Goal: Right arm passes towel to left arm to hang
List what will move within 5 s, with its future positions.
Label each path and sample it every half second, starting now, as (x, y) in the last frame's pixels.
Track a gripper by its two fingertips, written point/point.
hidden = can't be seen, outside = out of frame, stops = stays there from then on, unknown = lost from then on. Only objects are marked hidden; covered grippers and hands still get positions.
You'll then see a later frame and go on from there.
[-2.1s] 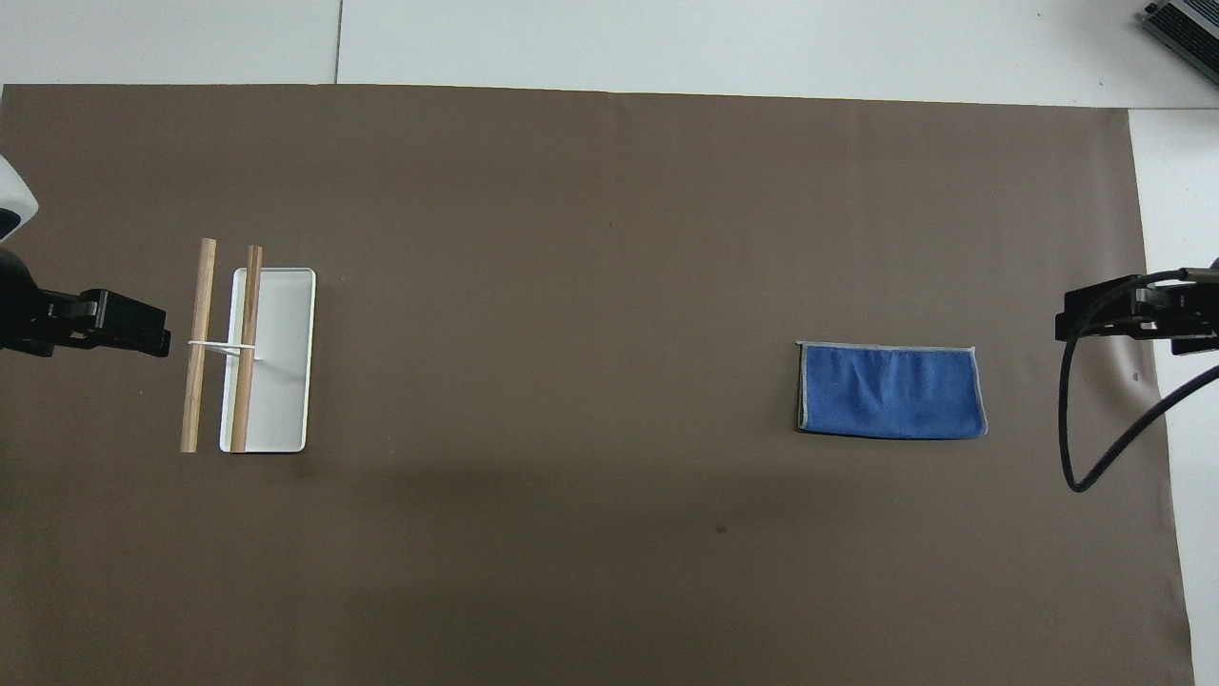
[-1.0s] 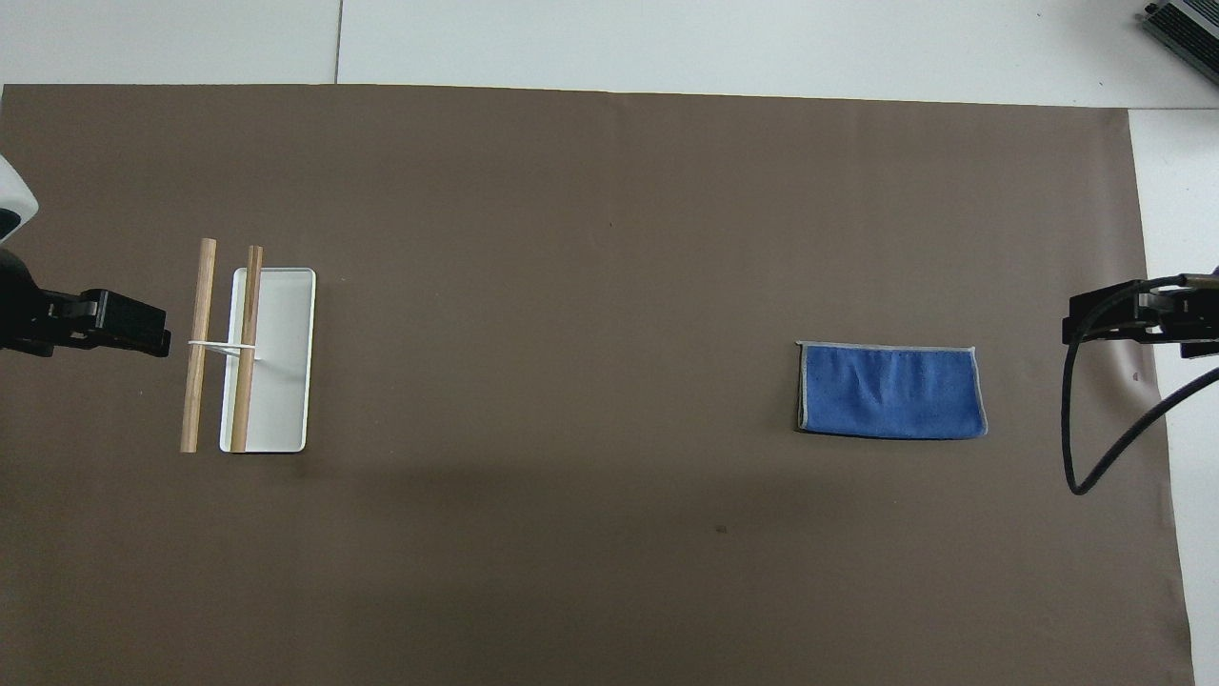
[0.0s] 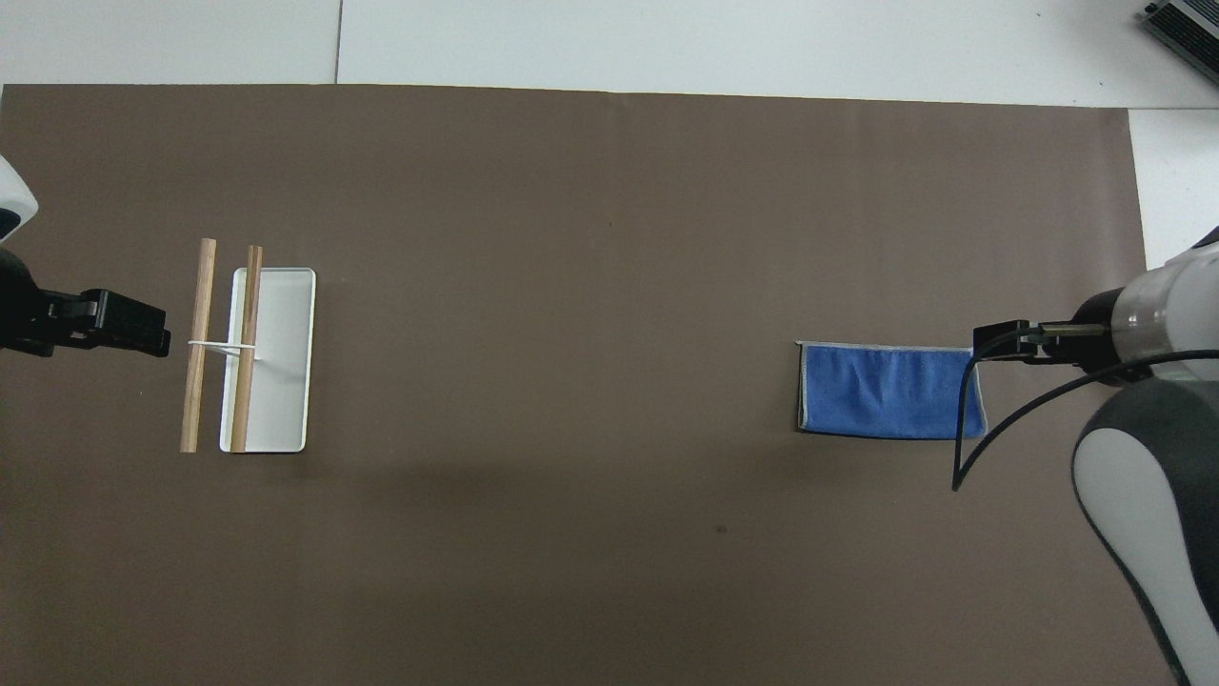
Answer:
blue folded towel: (891, 391) (891, 391) (891, 391) (891, 391) (891, 391) (890, 390) (883, 388) (867, 371) (815, 334) (725, 318) (636, 322)
robot's left gripper: (159, 342)/(49, 342) (159, 342)/(49, 342) (159, 342)/(49, 342) (159, 342)/(49, 342) (159, 342)/(49, 342) (159, 342)/(49, 342) (159, 342)/(49, 342) (159, 342)/(49, 342) (159, 342)/(49, 342) (212, 347)/(104, 342) (331, 281)/(247, 322)
robot's right gripper: (1060, 355)/(971, 351) (965, 369)/(893, 368) (929, 383)/(862, 383) (920, 386)/(856, 385) (922, 387)/(858, 388) (917, 390)/(857, 391) (889, 386)/(874, 386) (881, 373)/(875, 373) (847, 323)/(841, 323) (727, 324)/(721, 323) (643, 320)/(637, 318)

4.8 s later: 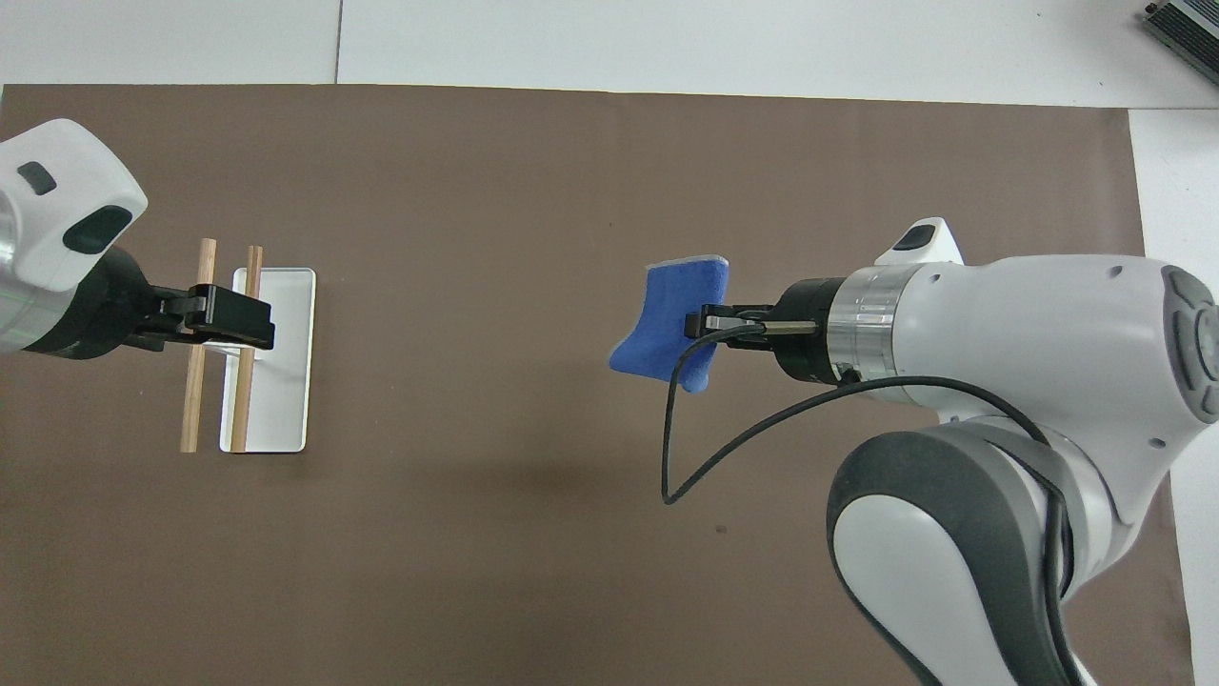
blue folded towel: (674, 324) (587, 320) (564, 322) (567, 320) (568, 320) (568, 320) (575, 322) (575, 322) (532, 337) (465, 307) (394, 289)
robot's left gripper: (293, 315)/(195, 329) (383, 252)/(322, 327) (502, 273)/(476, 368) (504, 295)/(497, 390) (524, 282)/(527, 375) (520, 275)/(525, 355) (528, 302)/(529, 324) (523, 308)/(523, 310) (505, 291)/(505, 293) (427, 253)/(427, 255) (320, 237)/(321, 239)
robot's right gripper: (664, 323)/(658, 322) (605, 321)/(600, 318) (585, 324)/(580, 321) (587, 322)/(581, 320) (587, 323)/(582, 321) (587, 324)/(581, 322) (586, 325)/(581, 323) (588, 325)/(581, 322) (626, 328)/(574, 306) (743, 291)/(675, 279) (844, 283)/(765, 288)

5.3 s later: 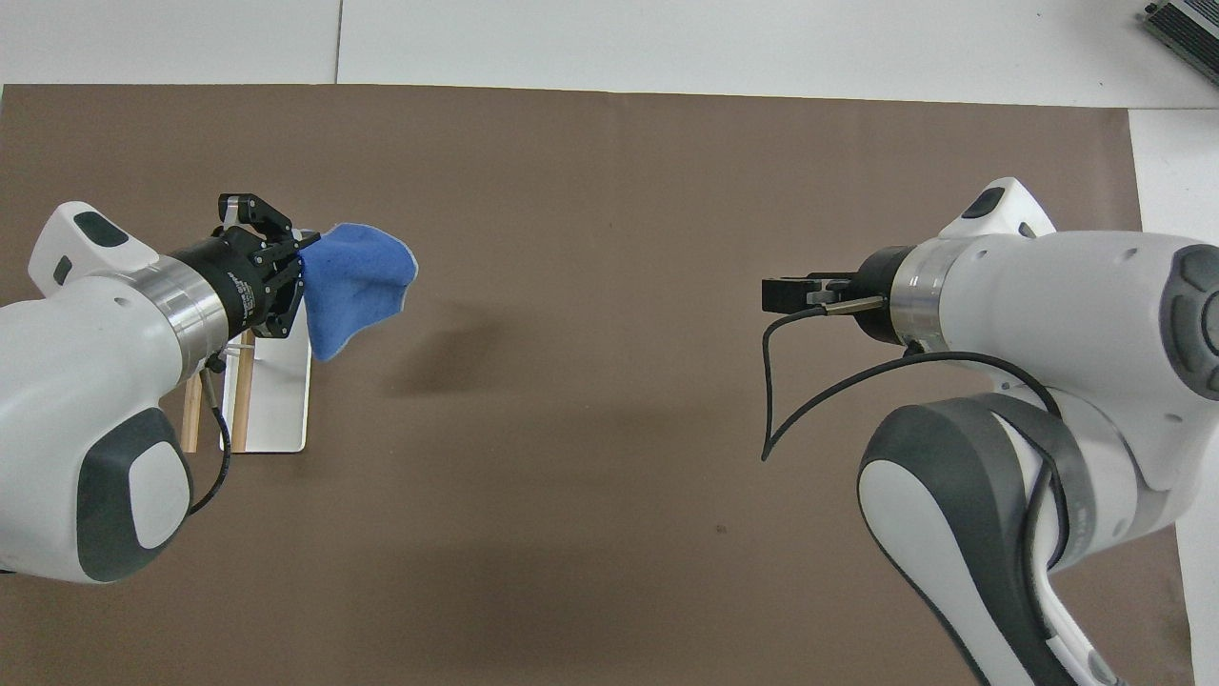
blue folded towel: (356, 286) (276, 293) (234, 311) (219, 322) (226, 323) (243, 324) stops
robot's left gripper: (271, 235)/(272, 238) (175, 260)/(176, 262) (103, 284)/(105, 286) (115, 309)/(119, 315) (83, 301)/(115, 337) (31, 268)/(84, 344) (144, 205)/(157, 295) (195, 204)/(134, 274) (173, 279)/(68, 282) (149, 334)/(40, 317) (149, 337)/(40, 320)
robot's right gripper: (894, 279)/(807, 285) (1105, 290)/(997, 287) (1202, 320)/(1084, 312) (1187, 340)/(1076, 328) (1187, 336)/(1075, 324) (1182, 338)/(1071, 327) (1179, 340)/(1068, 329) (1179, 340)/(1068, 329) (1175, 345)/(1065, 334) (1182, 357)/(1071, 345) (1192, 364)/(1081, 351)

